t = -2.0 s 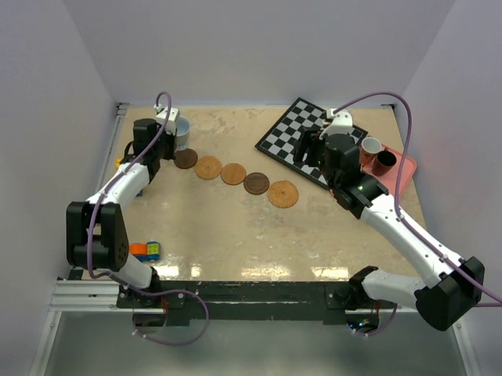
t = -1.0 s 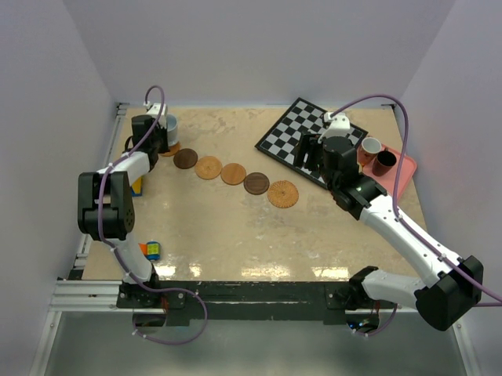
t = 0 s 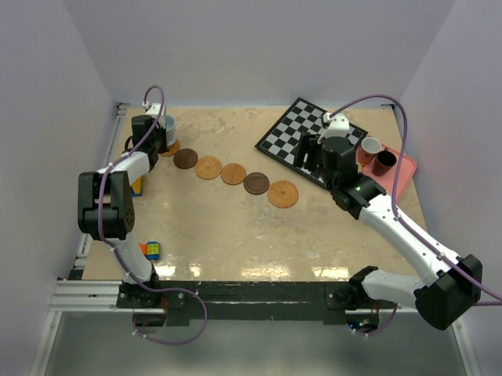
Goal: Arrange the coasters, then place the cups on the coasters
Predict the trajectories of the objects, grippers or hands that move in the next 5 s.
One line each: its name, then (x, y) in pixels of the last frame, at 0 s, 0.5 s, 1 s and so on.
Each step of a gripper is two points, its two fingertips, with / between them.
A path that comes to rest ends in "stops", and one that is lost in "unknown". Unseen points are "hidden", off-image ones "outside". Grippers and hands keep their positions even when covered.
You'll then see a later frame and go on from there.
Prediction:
robot's left gripper: (161, 140)/(164, 140) (160, 143)/(163, 144) (161, 146)/(164, 146) (162, 146)/(165, 146) (162, 145)/(165, 145) (160, 146)/(165, 146) (156, 144)/(168, 144) (146, 137)/(171, 136) (139, 126)/(167, 125) (186, 123)/(213, 130) (205, 128)/(231, 137)
robot's right gripper: (296, 148)/(318, 149) (296, 150)/(318, 150) (296, 150)/(318, 151) (296, 150)/(318, 151) (296, 150)/(318, 151) (297, 150)/(319, 150) (298, 149)/(320, 150) (298, 149)/(320, 150) (301, 147)/(323, 148) (350, 135)/(366, 140) (382, 152)/(394, 159)

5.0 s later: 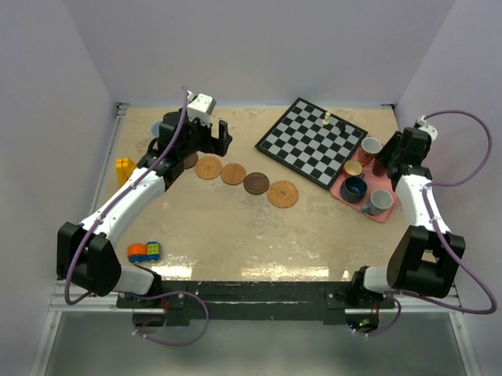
grey mug: (378, 202) (378, 202) (378, 202) (378, 202) (378, 202) (362, 176) (345, 150) (314, 148) (281, 150) (264, 152) (264, 155)
robot's left gripper: (206, 128)/(231, 137) (206, 128)/(231, 138) (206, 129)/(231, 138) (206, 128)/(231, 137) (206, 128)/(231, 137) (208, 126)/(231, 137) (219, 126)/(241, 142) (252, 162)/(274, 181) (250, 169)/(272, 184) (260, 166)/(267, 170) (264, 173)/(264, 173)
robot's right gripper: (382, 154)/(394, 162) (372, 175)/(384, 184) (377, 177)/(389, 187) (372, 186)/(381, 195) (375, 189)/(377, 191) (383, 182)/(384, 183) (356, 136)/(356, 137) (282, 148)/(282, 148) (270, 139)/(270, 139) (269, 140)/(269, 140) (269, 145)/(269, 145)

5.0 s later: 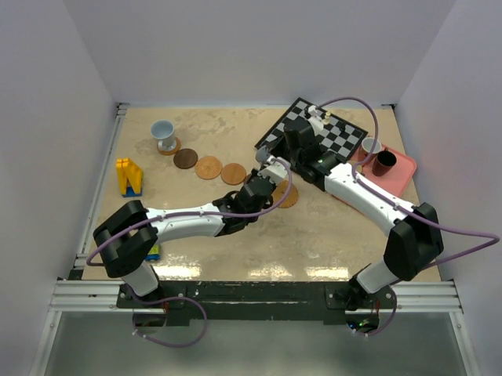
grey mug: (264, 155) (258, 164) (247, 179) (236, 192) (234, 194) (234, 193) (232, 192) hidden (250, 139) stops
robot's left gripper: (264, 173)/(264, 173) (266, 180)/(266, 180) (255, 182)/(255, 182) (215, 165)/(238, 170) (166, 152)/(192, 152) (160, 156)/(186, 156) (157, 156)/(183, 156) (147, 150)/(174, 151) (228, 165)/(246, 183) (236, 166)/(259, 176) (239, 159)/(252, 161)
robot's right gripper: (269, 145)/(269, 145) (263, 147)/(265, 148) (259, 152)/(263, 153) (255, 157)/(273, 155) (219, 196)/(237, 182) (231, 204)/(243, 190) (238, 191)/(239, 190) (237, 178)/(237, 178) (266, 138)/(267, 138) (259, 144)/(259, 144) (258, 140)/(259, 140)

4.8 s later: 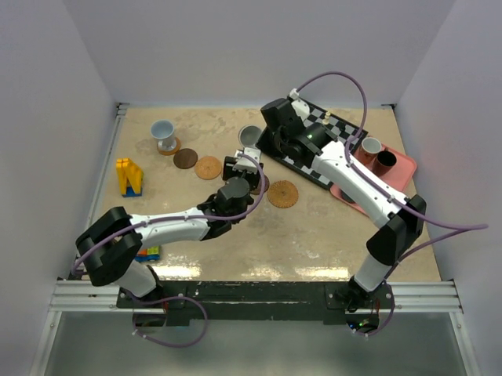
grey mug: (251, 139) (246, 138) (240, 152) (237, 174) (238, 182) (238, 184) (238, 184) (238, 184) (238, 184) (237, 183) (232, 177)
robot's left gripper: (236, 158)/(253, 161) (243, 158)/(248, 159) (245, 161)/(245, 161) (245, 186)/(245, 186) (241, 193)/(241, 193) (222, 183)/(239, 189) (207, 189)/(227, 195) (201, 190)/(223, 195) (200, 191)/(221, 195) (200, 190)/(221, 195) (208, 186)/(230, 193)
robot's right gripper: (260, 143)/(261, 143) (254, 145)/(255, 145) (247, 155)/(247, 155) (239, 174)/(246, 177) (235, 169)/(246, 174) (241, 153)/(259, 149) (243, 167)/(254, 158) (241, 171)/(248, 164) (242, 173)/(245, 169) (243, 172)/(243, 172) (239, 162)/(239, 162)

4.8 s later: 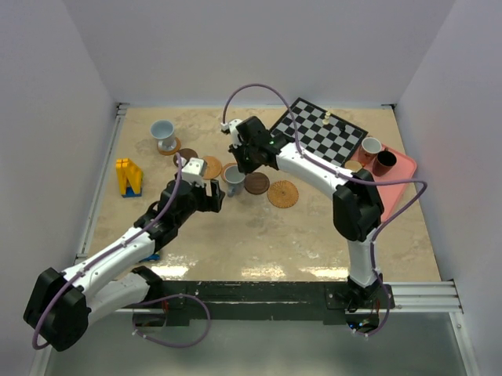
grey mug: (235, 179) (228, 172) (226, 173) (212, 162) (181, 151) (180, 147) stops
robot's left gripper: (202, 187)/(224, 193) (213, 180)/(230, 185) (223, 183)/(225, 184) (209, 174)/(212, 175) (181, 163)/(184, 163) (182, 156)/(185, 156) stops
robot's right gripper: (242, 169)/(242, 169) (235, 164)/(235, 164) (236, 163)/(236, 163) (234, 152)/(252, 145) (260, 134)/(280, 130) (266, 134)/(285, 131) stops

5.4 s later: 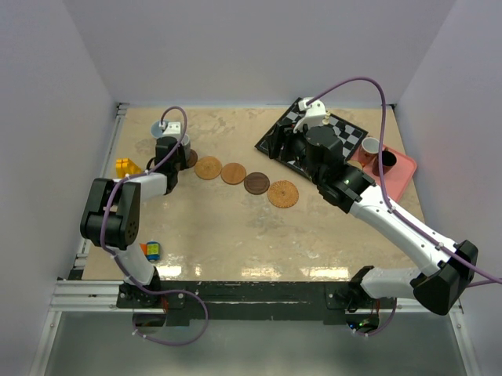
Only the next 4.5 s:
robot's left gripper: (179, 156)/(182, 156) (180, 155)/(183, 154) (180, 155)/(183, 154) (178, 156)/(184, 156) (172, 157)/(188, 156) (160, 146)/(184, 144) (153, 119)/(180, 119) (156, 133)/(183, 135) stops
robot's right gripper: (267, 136)/(286, 133) (267, 136)/(286, 133) (267, 136)/(286, 133) (267, 136)/(286, 133) (268, 137)/(287, 134) (275, 133)/(295, 131) (317, 119)/(336, 120) (355, 136)/(368, 139) (359, 133)/(367, 135) (360, 143)/(365, 144)

